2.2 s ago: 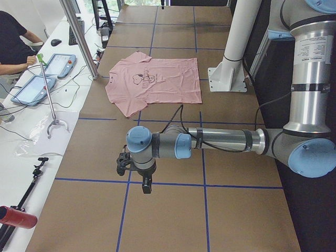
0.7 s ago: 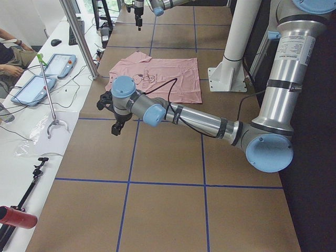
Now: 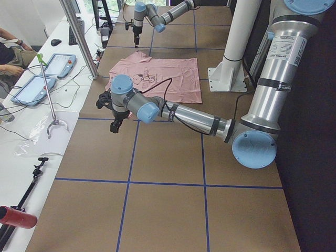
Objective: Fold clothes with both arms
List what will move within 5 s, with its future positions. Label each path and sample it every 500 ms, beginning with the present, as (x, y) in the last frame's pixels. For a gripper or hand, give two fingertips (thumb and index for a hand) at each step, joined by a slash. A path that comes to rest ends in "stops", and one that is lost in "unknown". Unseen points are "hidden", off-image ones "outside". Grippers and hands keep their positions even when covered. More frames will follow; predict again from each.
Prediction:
robot's left gripper: (116, 131)/(125, 118) (116, 130)/(125, 117) (117, 130)/(125, 116) (117, 129)/(125, 116) (117, 129)/(125, 116) (117, 130)/(125, 116) (117, 131)/(125, 117) (117, 130)/(125, 117) (116, 128)/(124, 115) (118, 119)/(123, 106) (125, 111)/(127, 99)
robot's right gripper: (136, 48)/(135, 43) (137, 53)/(136, 47) (137, 54)/(136, 49) (137, 54)/(136, 51) (136, 53)/(136, 52) (135, 52)/(135, 52) (136, 60)/(136, 60) (135, 66)/(135, 66) (135, 67)/(134, 64) (137, 65)/(138, 60) (147, 53)/(149, 48)

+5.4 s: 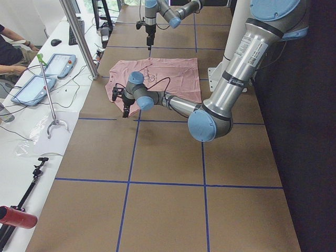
robot's left gripper: (124, 117)/(125, 106) (126, 119)/(128, 108) (127, 119)/(128, 109) (127, 114)/(127, 114) (127, 104)/(127, 104) (129, 86)/(129, 86) (132, 83)/(132, 83) (134, 84)/(133, 77) (145, 89)/(144, 78) (154, 92)/(153, 81) (155, 92)/(155, 81)
robot's right gripper: (149, 50)/(152, 45) (149, 50)/(152, 45) (149, 50)/(152, 45) (149, 50)/(152, 45) (150, 50)/(152, 45) (150, 50)/(153, 45) (150, 50)/(153, 45) (152, 49)/(154, 45) (166, 54)/(168, 49) (184, 57)/(186, 52) (191, 59)/(192, 54)

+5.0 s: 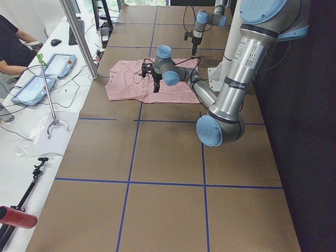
human hand on the right: outside outside outside outside (51, 32)/(52, 29) (57, 23)/(60, 19) (61, 21)/(66, 19) (57, 23)/(59, 18) (52, 25)/(53, 18) (51, 29)/(52, 23) (51, 35)/(54, 32)
robot's left gripper: (155, 92)/(155, 81) (155, 92)/(155, 81) (155, 91)/(155, 80) (155, 91)/(155, 80) (159, 95)/(158, 84) (187, 104)/(183, 94) (205, 103)/(199, 95) (202, 103)/(196, 95) (201, 105)/(195, 97) stops
robot's right gripper: (191, 59)/(192, 54) (194, 61)/(194, 56) stops

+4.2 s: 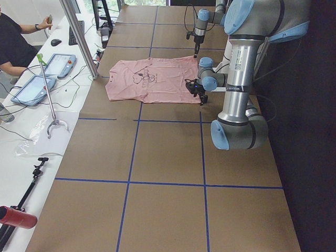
pink T-shirt: (153, 81) (153, 81) (153, 81) (154, 81) (154, 81) (156, 80) (161, 79) (168, 77) (166, 78) (162, 79) (159, 79)
human hand on the right: (51, 25)/(50, 17) (51, 31)/(53, 26) (51, 35)/(54, 32) stops
robot's left gripper: (201, 105)/(195, 97) (201, 105)/(196, 98) (201, 105)/(196, 100) (199, 104)/(198, 102) (199, 100)/(199, 100) (200, 96)/(199, 95) (208, 82)/(208, 82) (216, 76)/(216, 76) (197, 74)/(197, 74) (173, 80)/(173, 80) (152, 90)/(152, 90)
robot's right gripper: (194, 58)/(194, 58) (194, 58)/(194, 58) (194, 58)/(194, 58) (194, 58)/(194, 58) (194, 57)/(194, 57) (196, 53)/(196, 53) (205, 43)/(205, 43) (206, 40)/(206, 40) (189, 42)/(189, 42) (168, 44)/(168, 44) (152, 47)/(152, 47)

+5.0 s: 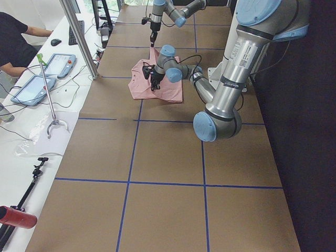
robot's left gripper: (152, 90)/(152, 90) (143, 94)/(143, 94) (138, 93)/(138, 92) (137, 94)/(137, 94) (137, 94)/(137, 94) (137, 94)/(137, 94) (138, 97)/(136, 91) (140, 96)/(137, 86) (141, 92)/(138, 82) stops
robot's right gripper: (152, 47)/(152, 47) (146, 49)/(146, 49) (143, 51)/(143, 51) (141, 52)/(141, 52) (139, 52)/(139, 52) (139, 52)/(140, 52) (140, 54)/(142, 52) (147, 54)/(150, 51) (165, 56)/(167, 52) (170, 59)/(171, 55) (170, 60)/(171, 58)

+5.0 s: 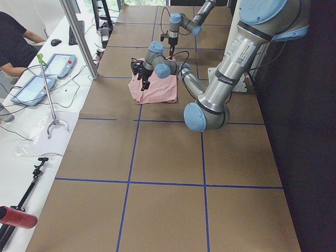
pink T-shirt: (154, 80) (159, 77) (164, 74) (169, 72) (173, 70) (178, 68) (178, 68) (178, 68) (177, 68) (177, 68) (173, 72)
robot's left gripper: (142, 91)/(139, 81) (142, 90)/(139, 80) (144, 89)/(141, 79) (150, 85)/(147, 75) (160, 84)/(157, 75) (179, 89)/(173, 81) (190, 91)/(183, 84) (189, 93)/(183, 87) (187, 93)/(184, 89) (183, 91)/(183, 90) (169, 93)/(169, 93)
robot's right gripper: (170, 60)/(171, 58) (170, 58)/(170, 58) (181, 52)/(181, 52) (201, 50)/(201, 50) (205, 51)/(205, 50) (194, 52)/(196, 47) (190, 50)/(192, 45) stops

